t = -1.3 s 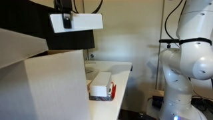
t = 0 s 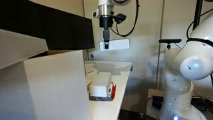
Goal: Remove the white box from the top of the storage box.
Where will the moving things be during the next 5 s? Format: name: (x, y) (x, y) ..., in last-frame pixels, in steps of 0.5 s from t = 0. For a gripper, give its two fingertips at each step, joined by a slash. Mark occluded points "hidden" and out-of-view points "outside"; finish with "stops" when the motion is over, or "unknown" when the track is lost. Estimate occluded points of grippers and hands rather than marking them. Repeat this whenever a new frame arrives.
small white box: (114, 45) (115, 47) (117, 48) (118, 49) (118, 52) (116, 56) (116, 60) (117, 64) (116, 66) stops
gripper: (106, 47)/(107, 49) (109, 49)/(109, 51) (108, 50)/(108, 52) (112, 50)/(112, 52) (112, 53)/(113, 55) (110, 57)/(111, 59) (111, 61)/(112, 64) (112, 65)/(113, 67) (111, 65)/(112, 68) (107, 61)/(108, 64) (103, 57)/(105, 59)

